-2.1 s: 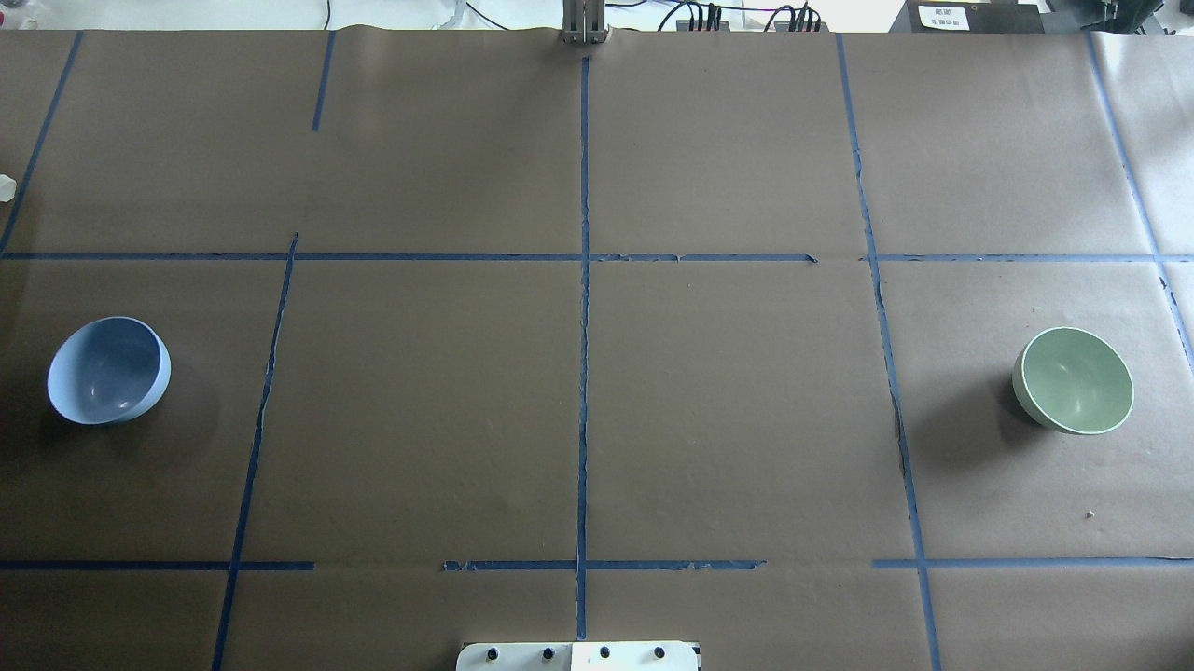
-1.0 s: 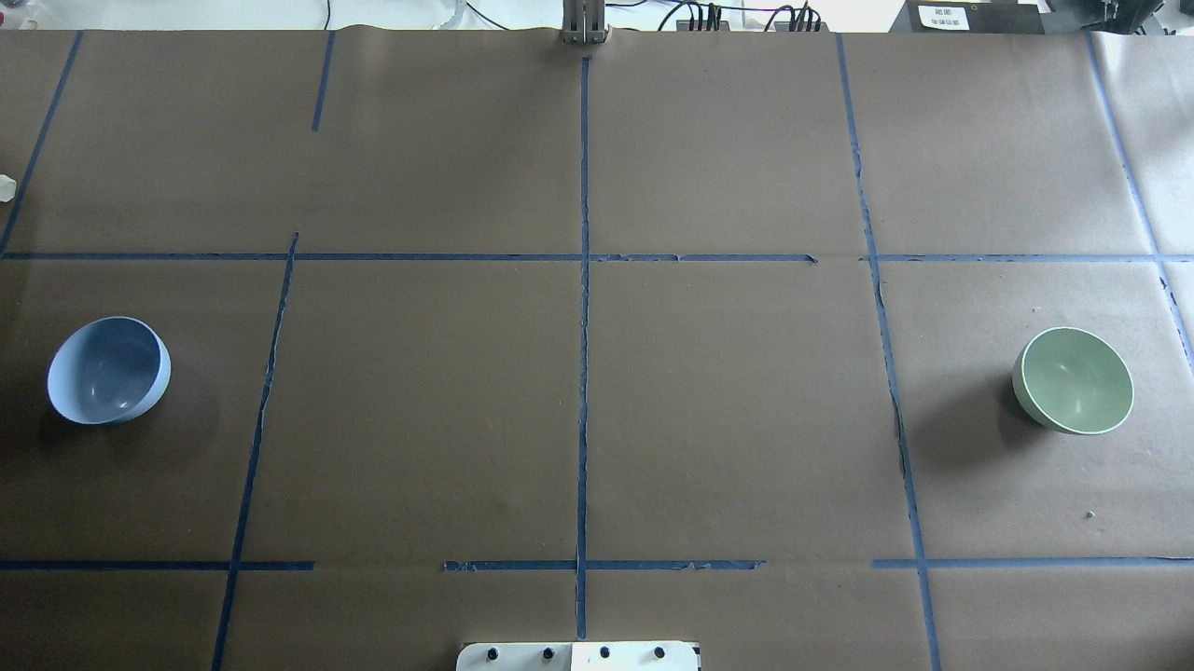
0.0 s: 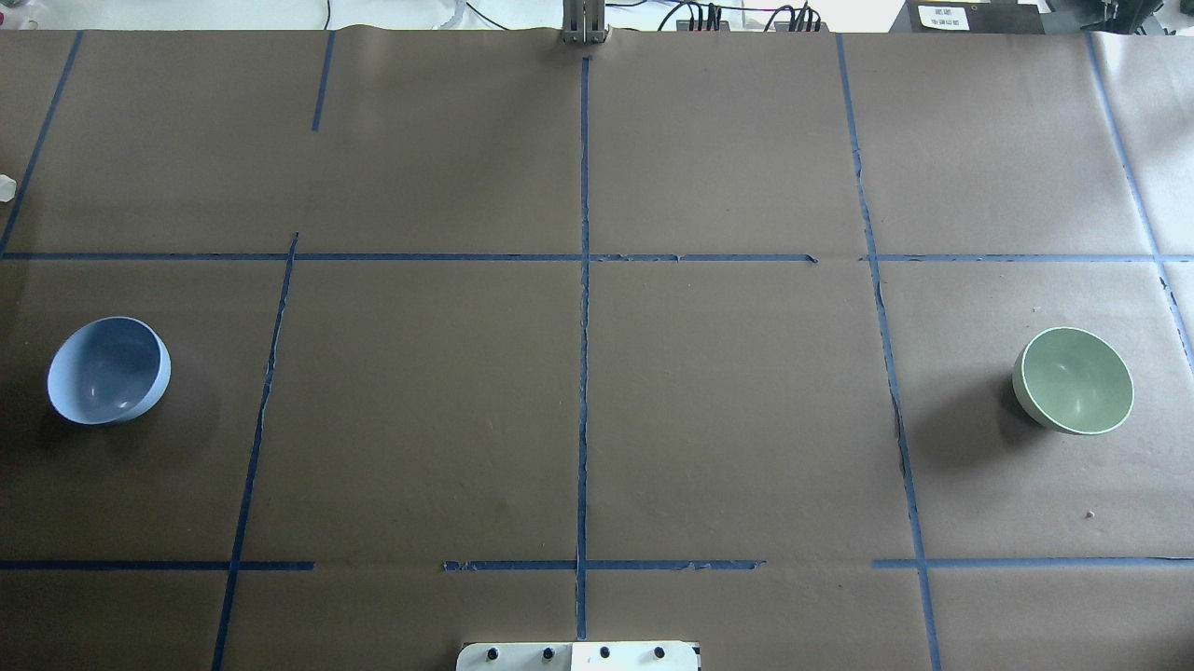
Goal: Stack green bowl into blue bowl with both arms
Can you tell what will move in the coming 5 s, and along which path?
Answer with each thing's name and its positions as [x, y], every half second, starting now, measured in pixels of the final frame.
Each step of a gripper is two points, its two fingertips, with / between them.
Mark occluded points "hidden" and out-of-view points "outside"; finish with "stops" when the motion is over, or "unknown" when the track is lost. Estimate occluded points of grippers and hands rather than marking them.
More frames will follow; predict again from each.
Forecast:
blue bowl: [108, 371] [108, 371] [108, 371] [108, 371] [140, 355] [242, 331] [397, 357] [552, 383] [588, 393] stops
robot's left gripper: outside outside outside/[39, 367] [17, 381]/[76, 382] [73, 389]/[104, 388] [252, 336]/[255, 335] [510, 382]/[513, 381] [540, 408]/[544, 407] [540, 415]/[543, 414] [523, 389]/[571, 374] [499, 350]/[567, 326]
robot's right gripper: outside outside outside outside outside outside outside outside outside [1191, 322]/outside [1114, 355]/[1170, 350]

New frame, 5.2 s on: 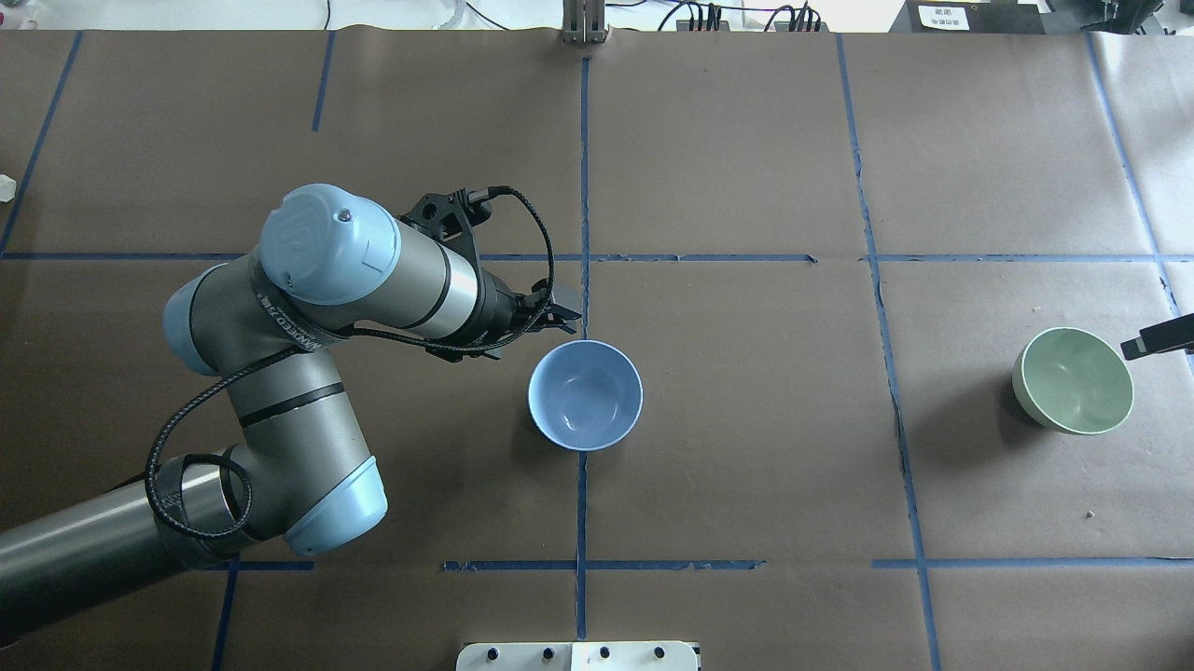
green bowl: [1073, 380] [1064, 380] [1018, 368] [850, 335] [697, 326] [652, 346] [606, 365] [577, 377] [580, 382] [586, 390] [588, 391]
robot's left gripper: [496, 350]/[564, 325] [494, 349]/[562, 325] [492, 339]/[561, 313] [467, 283]/[537, 250] [455, 263]/[524, 227] [455, 268]/[524, 232] [455, 269]/[524, 233] [456, 270]/[525, 234] [457, 274]/[526, 238] [446, 282]/[514, 248] [436, 286]/[504, 253]
robot's right gripper: [1094, 366]/[1149, 362] [1068, 381]/[1110, 378] [1052, 377]/[1056, 377] [866, 338]/[870, 340] [673, 351]/[677, 353] [610, 389]/[614, 391] [610, 398]/[615, 400] [619, 396]/[624, 398] [620, 398]/[627, 401] [590, 383]/[637, 404] [656, 344]/[722, 379]

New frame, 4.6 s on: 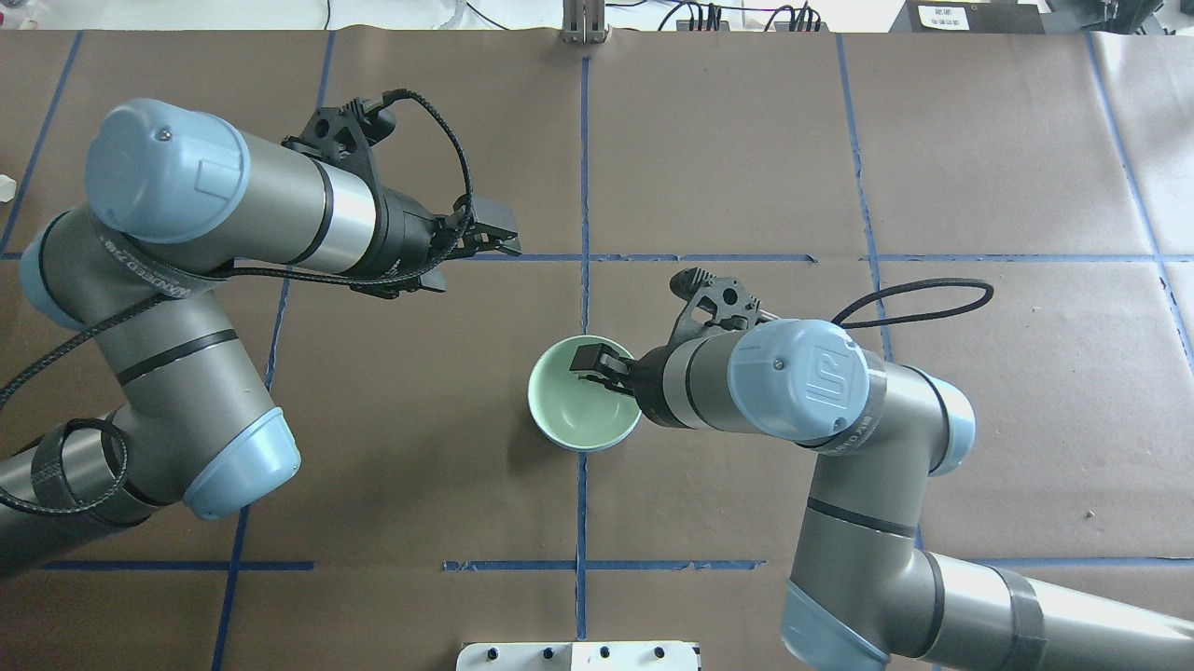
robot's left gripper: [445, 282]/[513, 248] [430, 289]/[498, 256] [290, 284]/[359, 273] [40, 258]/[104, 272] outside outside outside outside outside outside outside
robot's right gripper: [589, 377]/[643, 402] [694, 328]/[760, 365] [928, 281]/[999, 302] [1138, 266]/outside outside outside outside outside outside outside outside

